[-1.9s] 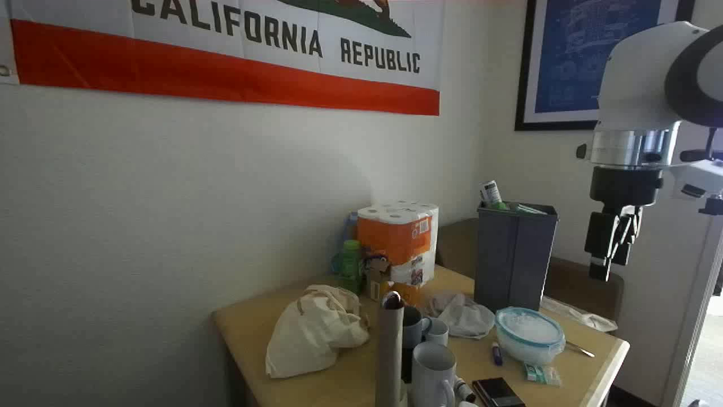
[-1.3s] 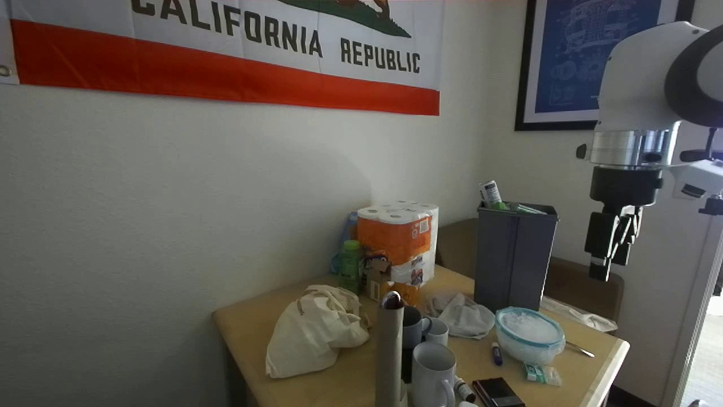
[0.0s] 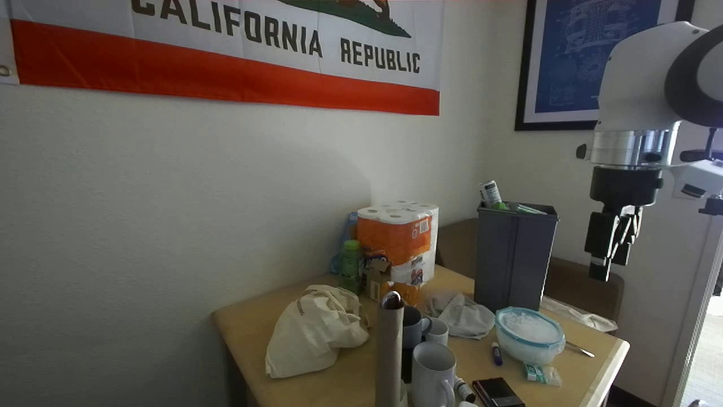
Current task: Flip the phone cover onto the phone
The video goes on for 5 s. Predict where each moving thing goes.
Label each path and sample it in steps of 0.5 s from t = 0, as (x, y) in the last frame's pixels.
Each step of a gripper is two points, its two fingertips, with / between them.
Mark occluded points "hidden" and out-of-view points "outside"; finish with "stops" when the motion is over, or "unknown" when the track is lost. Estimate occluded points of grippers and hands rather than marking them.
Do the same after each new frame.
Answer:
gripper: (613, 263)/(596, 277) (594, 299)/(571, 310) (585, 358)/(555, 365) (574, 400)/(539, 402) outside outside outside outside outside outside outside

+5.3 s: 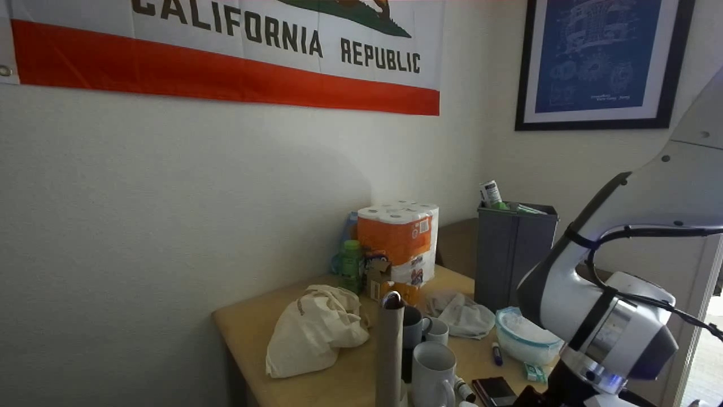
gripper: outside outside outside outside outside outside outside outside outside outside/(511, 399) outside/(508, 386)

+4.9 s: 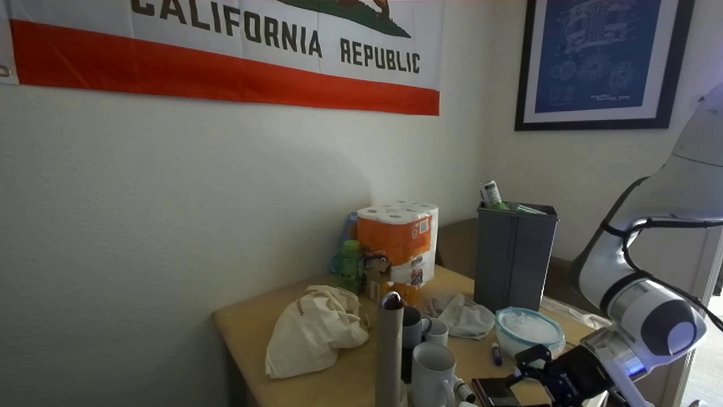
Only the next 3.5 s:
black phone cover: (529, 406) (511, 392) (498, 393) stops
gripper: outside/(508, 388) outside/(502, 375) outside/(501, 370) outside/(498, 385) (525, 400)/(490, 388) (530, 399)/(495, 399) (529, 367)/(496, 373) (525, 348)/(492, 355)

